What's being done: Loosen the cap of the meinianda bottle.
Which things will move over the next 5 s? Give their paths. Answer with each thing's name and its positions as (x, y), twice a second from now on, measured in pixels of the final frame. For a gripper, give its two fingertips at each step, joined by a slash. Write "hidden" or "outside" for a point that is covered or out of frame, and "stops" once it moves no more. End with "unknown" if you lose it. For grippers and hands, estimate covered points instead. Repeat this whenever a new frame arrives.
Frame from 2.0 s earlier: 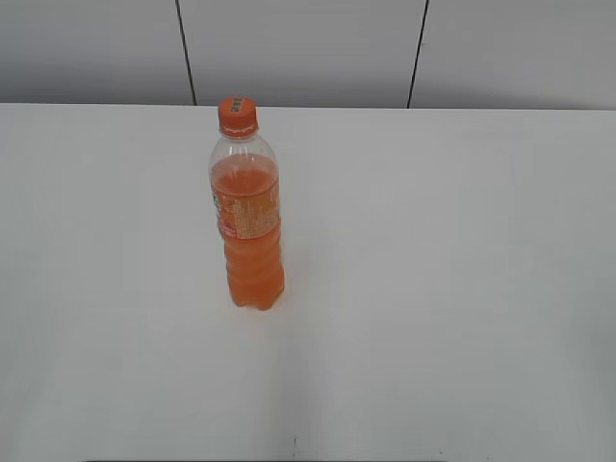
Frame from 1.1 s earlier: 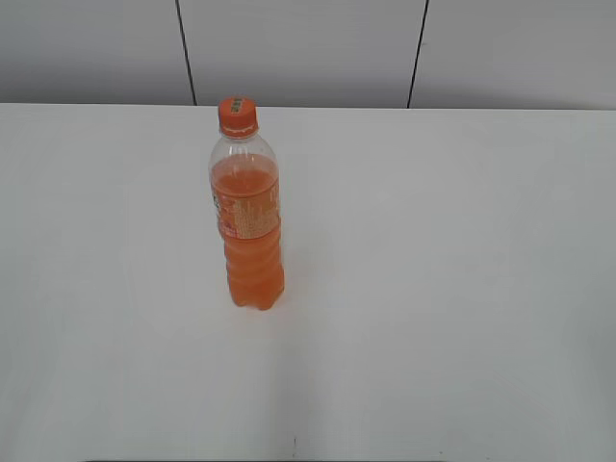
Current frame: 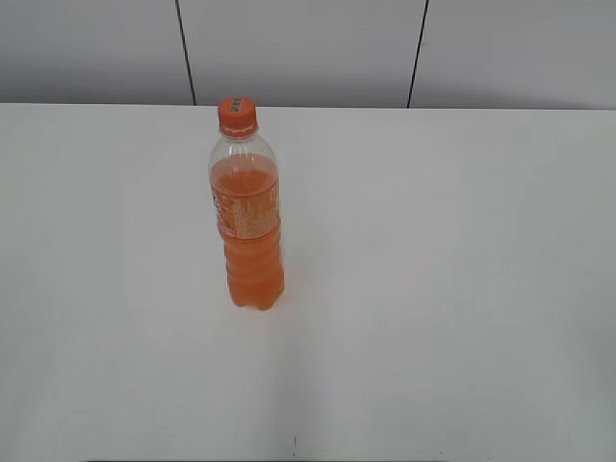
robot's left gripper: outside outside outside outside outside outside outside outside outside/(4, 141) (81, 208)/(96, 227) (154, 215)/(173, 254)

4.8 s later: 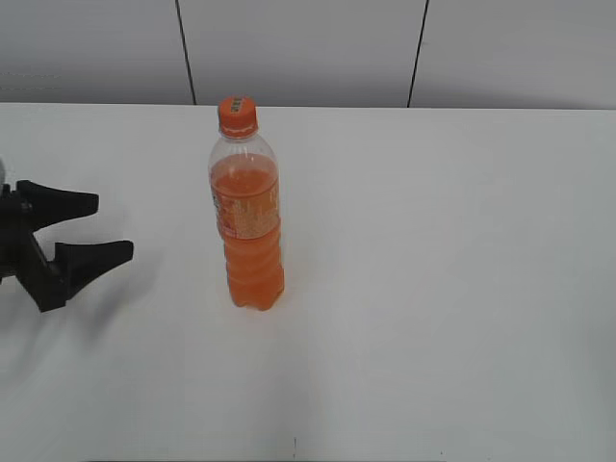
orange bottle cap: (238, 114) (238, 114) (238, 113) (239, 112) (239, 111) (239, 111) (237, 110) (242, 120) stops
robot's left gripper: (106, 205)/(128, 241) (170, 221)/(189, 259) (192, 218)/(208, 255) (234, 221)/(251, 259) (255, 221)/(271, 259) (257, 225)/(272, 260) (259, 229)/(270, 256) (263, 235)/(272, 263) (267, 244)/(274, 274) stops

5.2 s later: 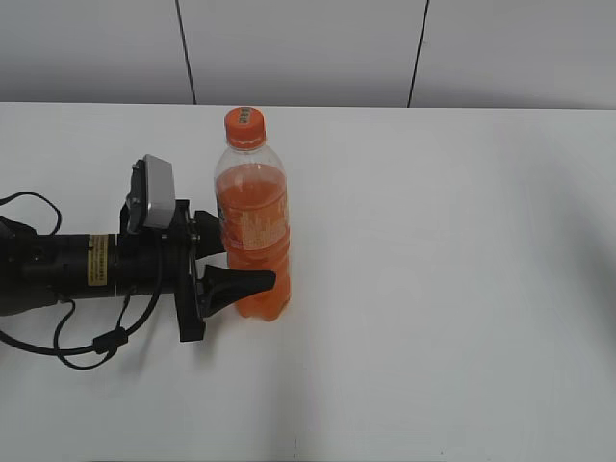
robot's right gripper: outside outside (576, 64)/outside (387, 38)/(428, 35) (252, 57)/(296, 49) (221, 97)/(271, 84) (219, 126)/(276, 110) (221, 132)/(273, 117) (216, 137)/(264, 124) (225, 135)/(256, 127) (233, 139)/(253, 122)

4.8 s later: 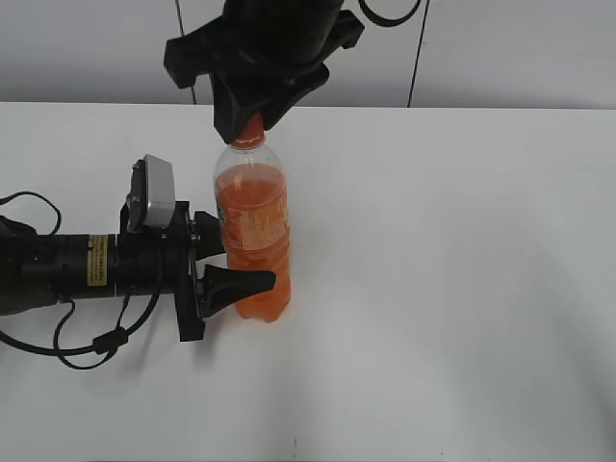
robot's right gripper: (227, 136)/(255, 126) (250, 139)/(250, 114) (256, 138)/(245, 111) (256, 135)/(243, 82) (220, 94)/(274, 70) (212, 105)/(277, 98) (211, 128)/(265, 123) (220, 129)/(272, 122) (230, 127)/(261, 122) (239, 136)/(248, 113) (248, 138)/(239, 111)

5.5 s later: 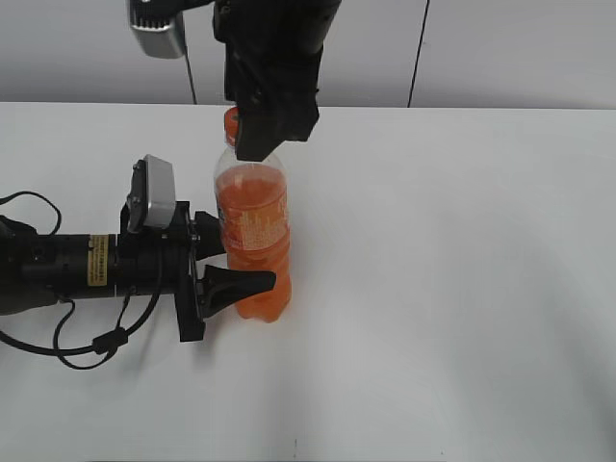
orange bottle cap: (244, 123) (244, 123) (244, 123) (245, 123) (246, 123) (245, 124) (238, 127) (235, 118) (235, 88) (237, 51) hidden
robot's right gripper: (250, 154)/(237, 104) (227, 87)/(247, 35) (208, 95)/(277, 92) (217, 140)/(279, 133) (226, 142)/(269, 136) (233, 145)/(262, 134) (245, 153)/(240, 125) (248, 150)/(238, 122) (247, 127)/(236, 97) (267, 29)/outside outside

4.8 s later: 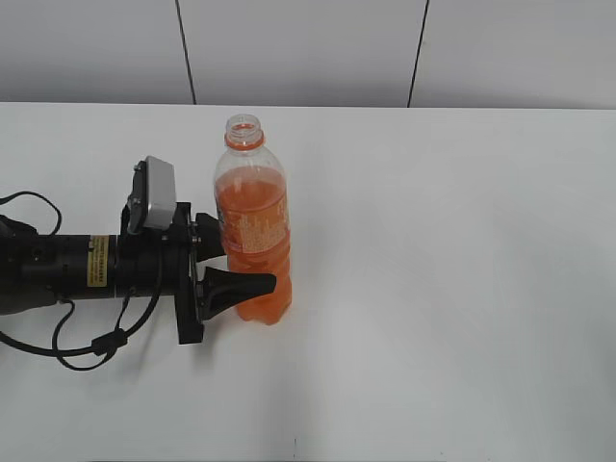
orange bottle cap: hidden (591, 5) (578, 84) (553, 225) (529, 277) (511, 303) (503, 308) stops
robot's left gripper: (268, 249)/(274, 279) (268, 250)/(274, 280) (268, 250)/(274, 280) (268, 250)/(274, 280) (268, 251)/(274, 281) (268, 251)/(274, 281) (268, 251)/(274, 281) (263, 254)/(270, 294) (218, 252)/(222, 294) (164, 198)/(174, 236) (38, 114)/(76, 138)
robot's right gripper: outside outside (593, 161)/outside (546, 261)/(573, 260) (521, 296)/(546, 296) (504, 300)/(555, 300) (503, 299)/(555, 300) (502, 296)/(555, 297) (504, 297)/(557, 297) (510, 245)/(565, 246) (524, 208)/(578, 200)

